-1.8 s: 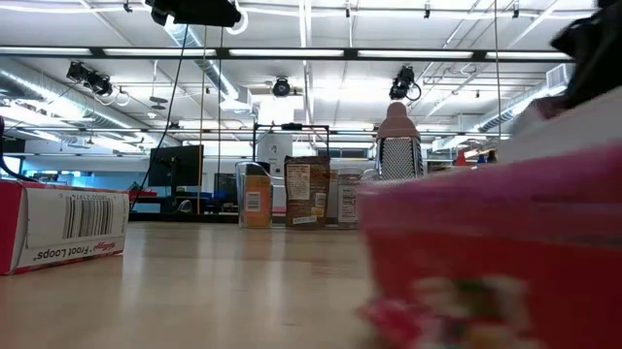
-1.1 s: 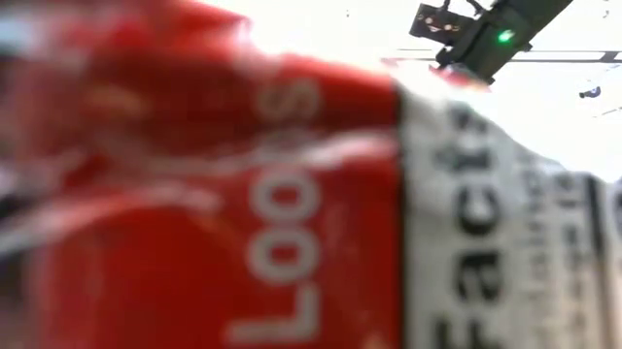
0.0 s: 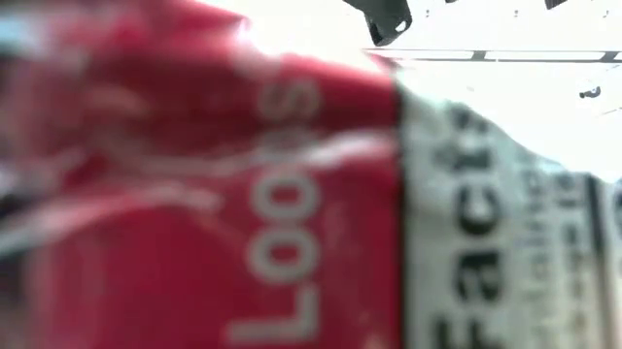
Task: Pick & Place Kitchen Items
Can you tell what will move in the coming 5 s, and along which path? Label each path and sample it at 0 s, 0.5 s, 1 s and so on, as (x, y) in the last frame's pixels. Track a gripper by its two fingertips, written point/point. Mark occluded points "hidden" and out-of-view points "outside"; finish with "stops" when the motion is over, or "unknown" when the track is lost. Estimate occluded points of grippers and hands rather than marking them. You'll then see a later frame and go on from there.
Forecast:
crumpled red Froot Loops pack: (311, 199) (311, 199) (303, 205) (301, 222) (301, 225) (301, 225) (301, 225) (306, 235) (317, 245) (322, 245) (305, 247)
robot's left gripper: (240, 16)/(243, 9) (240, 17)/(243, 7) (238, 22)/(242, 10) (236, 29)/(238, 15) (237, 22)/(237, 9) stops
robot's right gripper: outside outside/(311, 39) (473, 112)/(323, 179) outside/(273, 108) (301, 25)/(270, 117) outside/(265, 87) outside/(280, 90) (428, 114)/(298, 190) (509, 191)/(310, 219) (430, 198)/(325, 226) (304, 178)/(287, 200)

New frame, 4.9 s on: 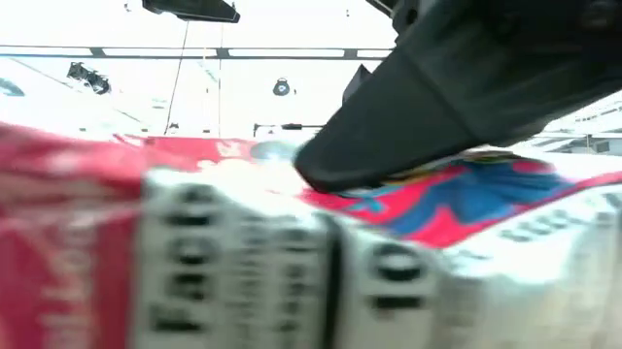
crumpled red Froot Loops pack: (311, 254) (288, 215) (351, 45) (373, 59) (381, 126) (387, 180) (387, 180) (387, 180) (387, 180) (386, 163) (385, 145)
white perforated basket: hidden (437, 196) (437, 196) (423, 196) (406, 197) (392, 197) (392, 197) (392, 197) (392, 197) (387, 197) (382, 197)
purple cereal box: hidden hidden (403, 182) (399, 183) (395, 184) (391, 184) (391, 184) (391, 184) (391, 184) hidden hidden
robot's left gripper: (239, 17)/(235, 14) (239, 17)/(235, 14) (239, 18)/(236, 11) (239, 17)/(237, 9) (240, 16)/(237, 8) (239, 10)/(234, 0) (239, 10)/(234, 0) (240, 8)/outside outside outside outside
robot's right gripper: (326, 187)/(298, 210) (274, 135)/(272, 148) (319, 9)/(319, 10) (417, 67)/(418, 68) (397, 120)/(402, 120) (375, 124)/(397, 126) (322, 78)/(343, 76) (343, 116)/(340, 123) (364, 157)/(363, 156) (364, 155)/(364, 155) (370, 91)/(371, 91)

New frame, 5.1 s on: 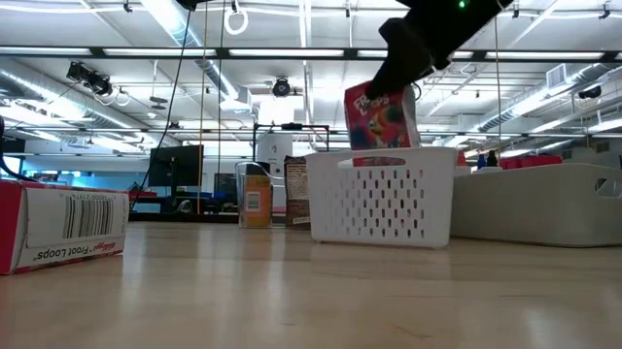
crumpled red Froot Loops pack: (385, 142) (380, 171) (362, 183) stops
white perforated basket: (381, 197) (370, 198) stops
robot's left gripper: outside outside outside outside outside (77, 40)/(78, 24) outside outside outside outside outside
robot's right gripper: (370, 92)/(371, 92) (372, 129)/(377, 127) (350, 94)/(364, 92) (315, 13)/(323, 29) (314, 25)/(323, 35) (314, 54)/(324, 56) (313, 55)/(323, 57) (313, 56)/(324, 59) (313, 56)/(324, 59) (313, 57)/(324, 60) (311, 52)/(319, 56)

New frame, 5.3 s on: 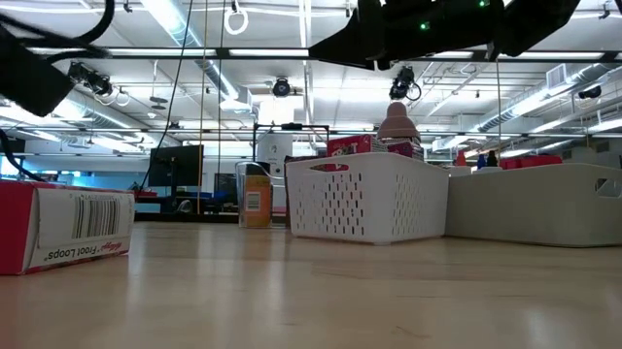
red Froot Loops box: (54, 227) (59, 170) (81, 195) (95, 227) stops
green Apple Jacks box: hidden hidden hidden hidden hidden (328, 60) (323, 99) (312, 150) (301, 153) (304, 155) (320, 176)
white perforated basket: (367, 198) (367, 198) (367, 198) (367, 198) (367, 198) (367, 198) (367, 197) (357, 196) (343, 196) (346, 197) (352, 198)
purple cereal box: (395, 186) (395, 186) (395, 186) (395, 186) (395, 186) (395, 186) (395, 186) (387, 185) (377, 184) (380, 185) (387, 186)
robot's left gripper: outside outside outside outside (100, 81)/(100, 81) (287, 7)/(287, 7) (270, 67)/(270, 67) (266, 119)/(265, 119) (259, 118)/(257, 117) (264, 120)/(263, 120) (319, 120)/(314, 120)
robot's right gripper: (311, 52)/(319, 56) (311, 55)/(319, 58) (311, 58)/(319, 61) (311, 60)/(320, 62) (322, 50)/(329, 52) (376, 40)/(380, 50) (380, 57)/(385, 70) (370, 73)/(375, 85) (335, 117)/(343, 122) (326, 135)/(327, 135) (327, 136)/(327, 136)

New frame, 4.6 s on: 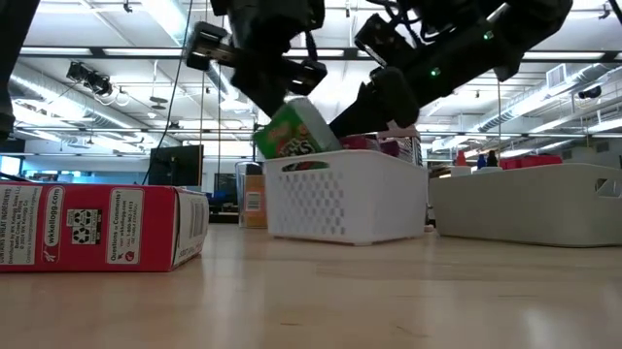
red Froot Loops box: (95, 227) (95, 227) (95, 227) (95, 227) (95, 227) (95, 227) (93, 215) (88, 199) (91, 228) (95, 225) (102, 193)
green Apple Jacks box: (305, 155) (320, 176) stops
robot's left gripper: (271, 119)/(270, 119) (319, 120)/(313, 121) (293, 56)/(288, 54) outside (199, 68)/(192, 60) (74, 103)/(86, 63) outside outside outside outside (36, 212)/(37, 211)
robot's right gripper: (324, 134)/(324, 134) (331, 135)/(332, 135) (341, 91)/(341, 91) (331, 7)/(329, 16) outside/(302, 0) (243, 20)/(243, 38) (239, 24)/(240, 36) (238, 34)/(240, 44) (238, 29)/(239, 42) (238, 30)/(239, 42) (250, 68)/(252, 71)

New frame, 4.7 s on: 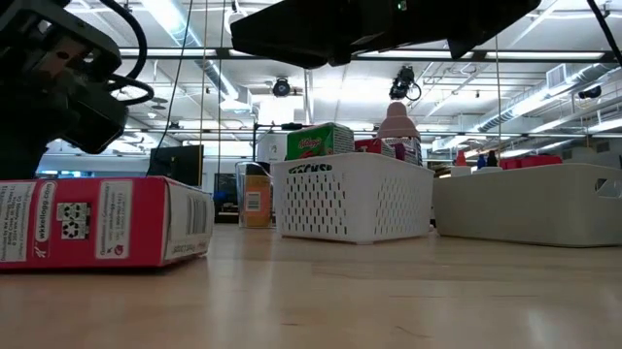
red Froot Loops box: (97, 222) (105, 174) (173, 33) (221, 63) (269, 93) (310, 122) (333, 124) (327, 149) (326, 169) (328, 179) (328, 179)
green Apple Jacks box: (320, 176) (320, 176) (320, 176) (324, 177) (327, 177) (332, 178) (344, 181) stops
robot's left gripper: outside (64, 175)/(65, 174) (139, 58)/(139, 57) (195, 21)/(194, 20) (248, 26)/(247, 25) (290, 89)/(290, 90) (323, 83)/(323, 83) (315, 107)/(314, 108) (318, 101)/(313, 111) (303, 11)/(304, 15) outside
robot's right gripper: (239, 32)/(239, 43) (282, 81)/(281, 83) (326, 106)/(322, 112) (383, 92)/(373, 105) (415, 86)/(408, 99) (413, 85)/(408, 99) stops

